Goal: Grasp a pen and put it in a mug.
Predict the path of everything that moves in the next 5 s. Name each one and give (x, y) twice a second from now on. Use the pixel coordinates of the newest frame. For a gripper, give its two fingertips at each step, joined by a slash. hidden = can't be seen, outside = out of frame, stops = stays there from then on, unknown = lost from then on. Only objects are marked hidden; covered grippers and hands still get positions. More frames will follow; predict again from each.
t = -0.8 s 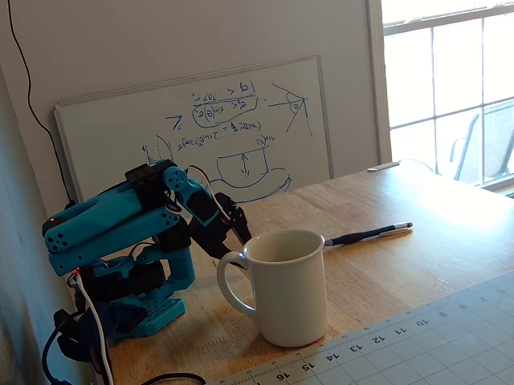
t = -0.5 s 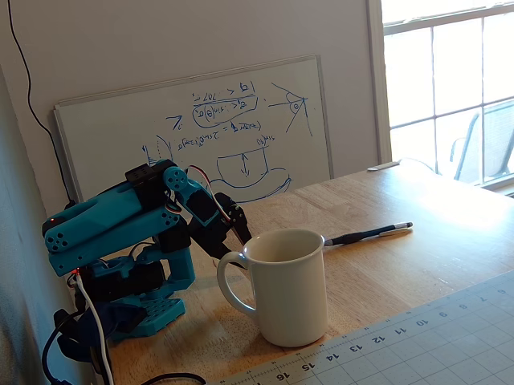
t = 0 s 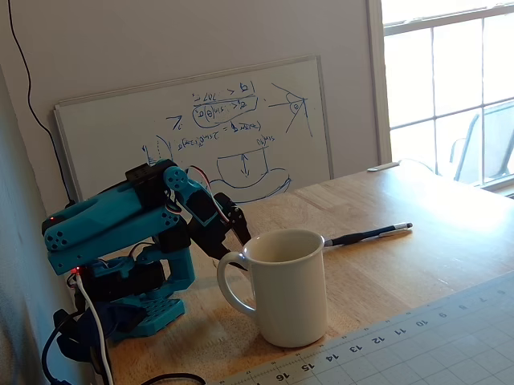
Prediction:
dark pen with silver ends: (365, 235) (365, 235) (365, 235) (365, 235) (365, 235) (364, 234) (366, 211) (369, 152) (359, 98) (340, 85) (320, 114)
gripper: (252, 269)/(253, 268) (259, 231)/(260, 230) (303, 201)/(316, 206) (337, 206)/(350, 223) (355, 223)/(369, 239) (356, 233)/(362, 240) (355, 234)/(358, 237) (362, 157)/(366, 157) (359, 98)/(361, 91) (349, 79)/(348, 73) (311, 80)/(313, 81)

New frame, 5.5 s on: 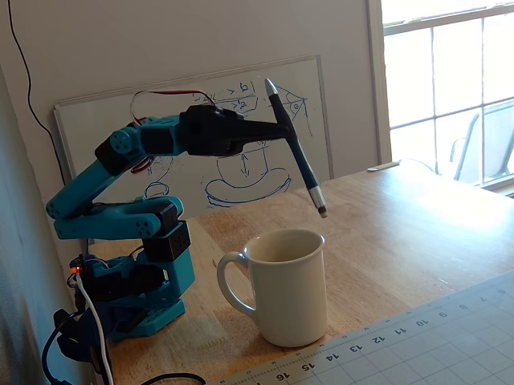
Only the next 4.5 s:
dark pen with silver ends: (296, 148) (278, 199) (279, 191) (296, 226) (294, 256) (295, 262) (297, 263) stops
gripper: (291, 129)/(295, 130) (284, 184)/(286, 184) (274, 206)/(276, 206) (282, 156)/(286, 157) (284, 155)/(288, 154) (300, 163)/(301, 154) (279, 203)/(281, 199) (257, 239)/(260, 235) (252, 244)/(256, 240) (251, 245)/(255, 242)

